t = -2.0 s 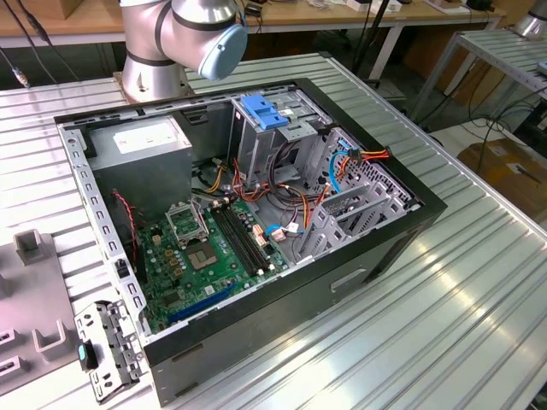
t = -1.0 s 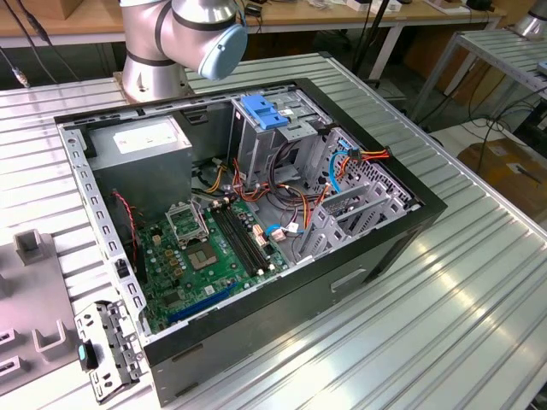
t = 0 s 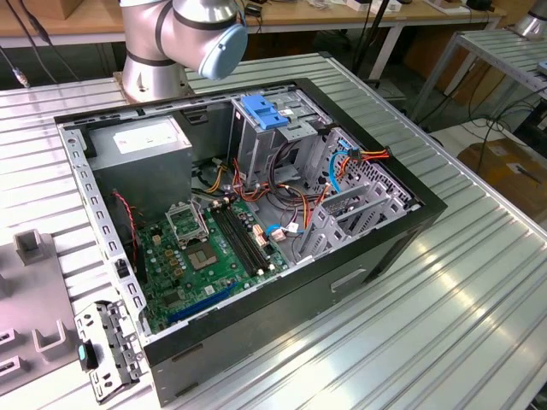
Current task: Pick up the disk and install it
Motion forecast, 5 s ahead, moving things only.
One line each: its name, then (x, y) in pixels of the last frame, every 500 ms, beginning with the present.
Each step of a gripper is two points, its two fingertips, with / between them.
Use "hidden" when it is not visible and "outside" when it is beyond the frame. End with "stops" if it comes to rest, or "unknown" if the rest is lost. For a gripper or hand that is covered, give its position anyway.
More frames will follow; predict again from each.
hard disk in blue caddy: hidden hidden hidden hidden hidden hidden hidden (2, 120) (3, 110) (5, 101) (6, 91)

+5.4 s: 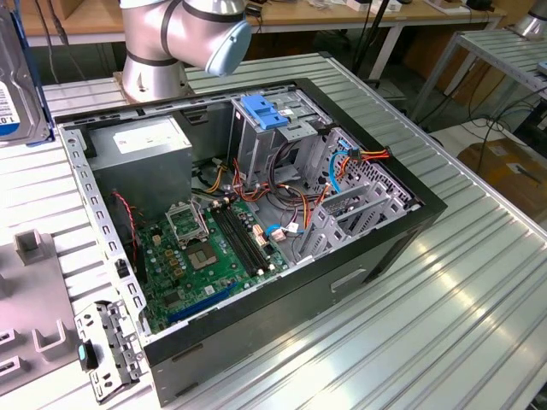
hard disk in blue caddy: (7, 84) (13, 79) (20, 76) (27, 74) (35, 73) (43, 72) (52, 71) (61, 70) (72, 69) (85, 68) (97, 67)
gripper: outside outside outside outside outside outside outside (7, 32)/(12, 49) (24, 31)/(29, 47) (43, 31)/(49, 46) (57, 30)/(64, 45)

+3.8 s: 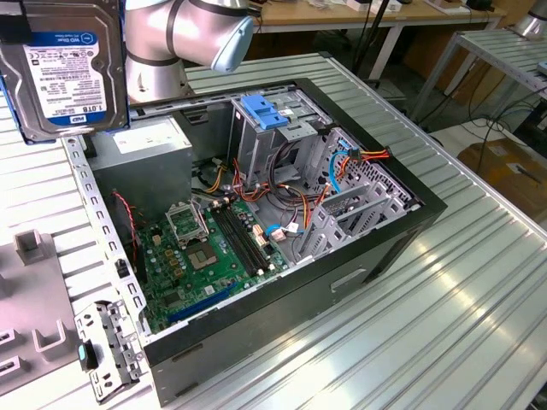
hard disk in blue caddy: (67, 69) (79, 68) (92, 67) (105, 66) (116, 66) (125, 67) (127, 67) (128, 67) (128, 67) (130, 67) (137, 66)
gripper: (18, 32)/(24, 48) (36, 31)/(42, 46) (52, 30)/(59, 46) (67, 30)/(74, 45) (81, 29)/(89, 44) (88, 31)/(97, 46) (91, 33)/(100, 48) (91, 33)/(100, 48) (92, 33)/(100, 48) (95, 33)/(103, 48) (104, 33)/(113, 47)

